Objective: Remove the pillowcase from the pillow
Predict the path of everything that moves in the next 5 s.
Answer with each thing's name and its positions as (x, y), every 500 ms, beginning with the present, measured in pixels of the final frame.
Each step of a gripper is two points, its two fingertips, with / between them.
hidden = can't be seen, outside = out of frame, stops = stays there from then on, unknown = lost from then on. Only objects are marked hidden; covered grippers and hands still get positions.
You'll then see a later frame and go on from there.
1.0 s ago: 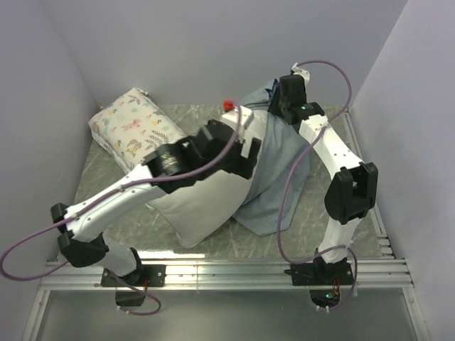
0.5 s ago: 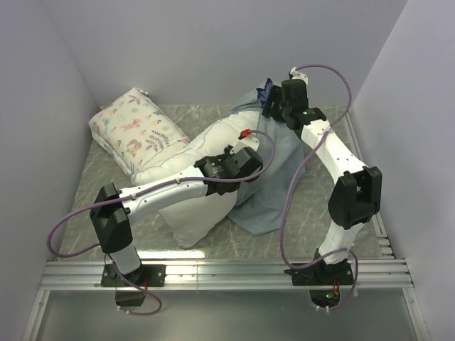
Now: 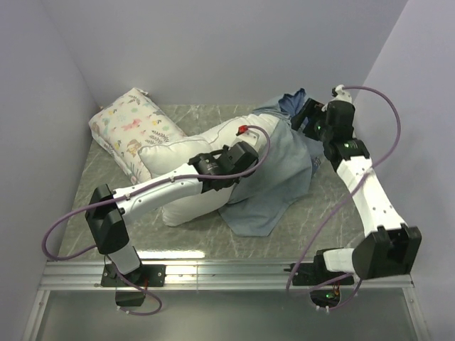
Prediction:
white pillow: (220, 167) (219, 177) (222, 186) (226, 190) (225, 193) (217, 195) (212, 196) (198, 211) (188, 203) (224, 192) (223, 187)
blue-gray pillowcase: (272, 166) (272, 164) (273, 157) (283, 147) (294, 142) (298, 139) (299, 139) (309, 144) (316, 139) (348, 129) (333, 163)
robot's left gripper: (231, 168)/(231, 168) (234, 165)/(234, 165) (238, 164)/(238, 164) (237, 161)/(237, 161) (225, 171)/(225, 171) (213, 173)/(213, 173) (201, 174)/(201, 174) (181, 182)/(181, 182) (194, 178)/(194, 178) (230, 162)/(230, 162) (223, 167)/(223, 167)
robot's right gripper: (292, 119)/(311, 127) (283, 122)/(304, 128) (264, 165)/(278, 167) (311, 144)/(311, 144) (318, 138)/(318, 138) (330, 138)/(330, 138) (329, 138)/(329, 138) (346, 129)/(346, 129) (360, 100)/(360, 100) (374, 70)/(374, 70) (326, 154)/(326, 154)

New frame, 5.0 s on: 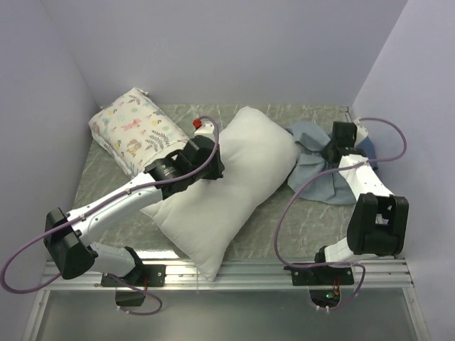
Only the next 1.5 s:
robot's left gripper: (223, 167)/(223, 167) (222, 169)/(230, 169) (200, 148)/(226, 149) (176, 161)/(203, 162)
robot's right gripper: (326, 154)/(326, 154) (333, 163)/(337, 168) (295, 137)/(315, 149) (269, 149)/(292, 154)

